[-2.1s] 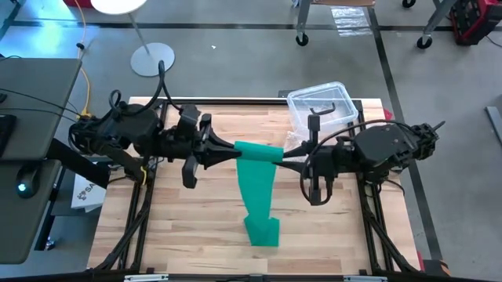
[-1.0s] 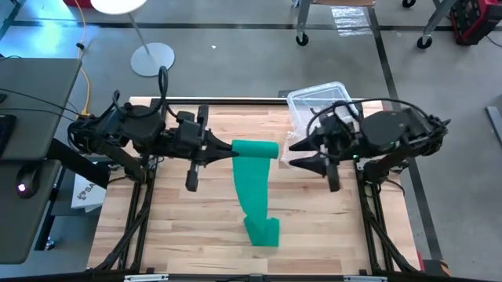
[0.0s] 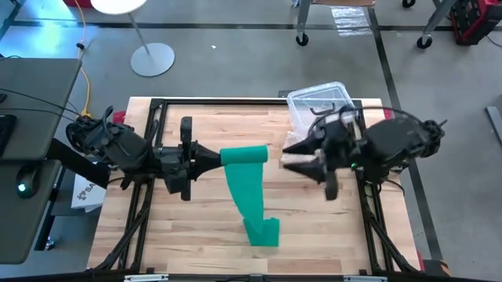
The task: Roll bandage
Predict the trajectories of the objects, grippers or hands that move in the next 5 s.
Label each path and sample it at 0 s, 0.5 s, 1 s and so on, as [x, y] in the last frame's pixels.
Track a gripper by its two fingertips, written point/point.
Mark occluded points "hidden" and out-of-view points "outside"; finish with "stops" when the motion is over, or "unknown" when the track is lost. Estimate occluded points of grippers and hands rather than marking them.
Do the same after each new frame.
green bandage: [248, 187] [247, 187] [248, 186] [247, 186] [248, 186] [252, 186] [255, 185] [261, 184] [270, 182] [280, 180] [279, 184]
robot's left gripper: [227, 160]/[227, 160] [227, 160]/[227, 160] [227, 159]/[227, 160] [227, 160]/[227, 161] [227, 159]/[227, 162] [209, 159]/[209, 163] [219, 153]/[218, 157] [233, 155]/[233, 159] [237, 157]/[236, 169] [240, 157]/[239, 171] [245, 156]/[247, 171]
robot's right gripper: [282, 164]/[282, 151] [268, 168]/[266, 158] [264, 161]/[264, 152] [260, 162]/[259, 151] [256, 157]/[256, 156] [266, 142]/[266, 142] [270, 157]/[270, 156] [275, 161]/[275, 161] [276, 165]/[276, 165] [301, 162]/[301, 162] [306, 167]/[306, 167]

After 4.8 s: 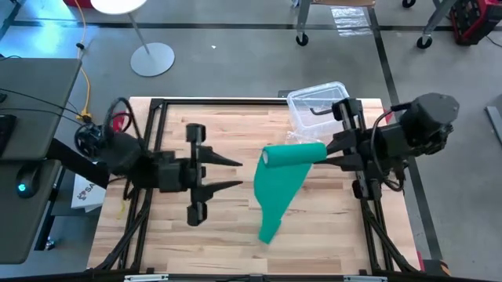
green bandage: [285, 179] [271, 190] [271, 186] [271, 185] [270, 183] [270, 183] [269, 182] [264, 183] [259, 181] [254, 177] [249, 178]
robot's left gripper: [244, 165]/[244, 181] [246, 158]/[248, 173] [241, 156]/[244, 170] [240, 157]/[242, 172] [248, 149]/[250, 162] [254, 148]/[255, 156] [255, 155]/[255, 155] [247, 157]/[247, 157] [242, 157]/[243, 157] [238, 151]/[238, 152] [229, 146]/[229, 146]
robot's right gripper: [313, 162]/[313, 162] [294, 171]/[294, 171] [290, 162]/[290, 162] [291, 159]/[291, 159] [289, 158]/[289, 158] [286, 159]/[286, 159] [284, 155]/[283, 150] [288, 166]/[286, 150] [297, 168]/[293, 152] [289, 186]/[286, 172] [285, 176]/[277, 167]

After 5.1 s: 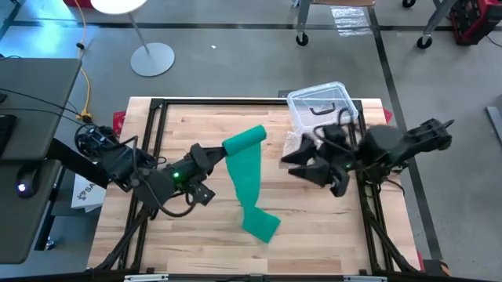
green bandage: [248, 179] [251, 183] [254, 197] [256, 205] [257, 204] [257, 203] [257, 198] [260, 192] stops
robot's left gripper: [230, 148]/[230, 148] [236, 155]/[236, 155] [245, 170]/[245, 170] [251, 181]/[250, 181] [251, 180]/[251, 180] [251, 181]/[250, 183] [235, 169]/[235, 176] [248, 167]/[248, 182] [250, 176]/[250, 177] [226, 178]/[226, 178] [232, 193]/[232, 193]
robot's right gripper: [288, 169]/[281, 158] [282, 161]/[279, 145] [270, 174]/[266, 153] [270, 194]/[264, 176] [265, 187]/[262, 173] [263, 180]/[262, 173] [264, 172]/[263, 166] [267, 167]/[266, 160] [268, 166]/[267, 160] [294, 164]/[291, 158] [291, 173]/[288, 167]

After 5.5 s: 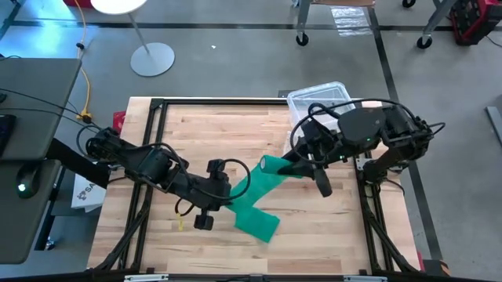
green bandage: [260, 194] [249, 195] [260, 192] [262, 194] [264, 195] [267, 195] [271, 194] [271, 196] [270, 198] [270, 200] [268, 202]
robot's left gripper: [230, 197]/[229, 201] [212, 180]/[211, 189] [240, 182]/[239, 197] [242, 165]/[241, 181] [241, 152]/[241, 171] [254, 177]/[253, 190] [262, 174]/[262, 186] [264, 169]/[264, 181] [262, 174]/[262, 185] [263, 182]/[261, 192] [264, 185]/[263, 194]
robot's right gripper: [278, 171]/[277, 165] [279, 173]/[278, 167] [276, 170]/[275, 164] [277, 170]/[276, 164] [288, 191]/[285, 186] [283, 179]/[280, 174] [282, 177]/[280, 173] [280, 180]/[278, 176] [280, 182]/[277, 178] [278, 184]/[277, 180] [272, 190]/[270, 186]

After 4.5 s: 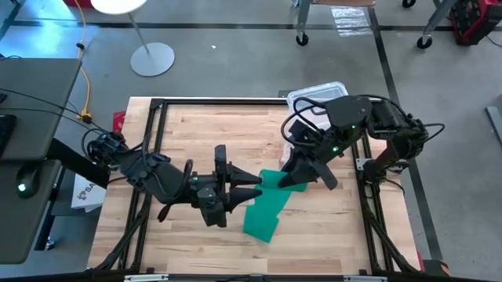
green bandage: [270, 200] [268, 202] [267, 201] [267, 194] [265, 185] [264, 168] [256, 169] [248, 171] [242, 173] [243, 176] [243, 179]
robot's left gripper: [263, 182]/[261, 192] [264, 185]/[263, 194] [264, 188]/[264, 189] [254, 178]/[254, 178] [244, 160]/[244, 160] [239, 147]/[239, 147] [228, 140]/[229, 141] [208, 136]/[208, 137] [216, 158]/[216, 159] [217, 163]/[217, 163] [217, 162]/[217, 163]
robot's right gripper: [278, 184]/[277, 180] [272, 190]/[270, 186] [270, 187]/[266, 178] [276, 163]/[272, 151] [306, 147]/[303, 132] [263, 157]/[264, 141] [252, 168]/[252, 168] [245, 188]/[245, 188] [238, 191]/[238, 191] [246, 190]/[245, 176] [268, 169]/[268, 151]

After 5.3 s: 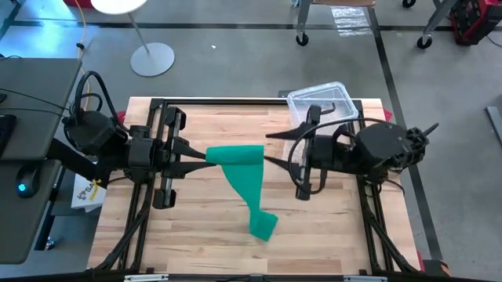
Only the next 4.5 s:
green bandage: [244, 181] [247, 182] [249, 179] [258, 172] [264, 166] [253, 178] [245, 177] [241, 174] [240, 170] [238, 167]
robot's left gripper: [217, 161]/[217, 162] [224, 168]/[224, 169] [224, 184]/[223, 185] [232, 193]/[231, 194] [232, 193]/[231, 194] [221, 204]/[221, 205] [213, 178]/[213, 179] [210, 165]/[210, 166] [210, 183]/[210, 184] [208, 163]/[207, 164]
robot's right gripper: [263, 157]/[266, 138] [246, 165]/[246, 146] [245, 144]/[245, 144] [257, 129]/[257, 129] [269, 123]/[269, 123] [257, 136]/[257, 136] [245, 167]/[245, 167] [237, 169]/[237, 169] [231, 138]/[231, 138] [236, 166]/[236, 166]

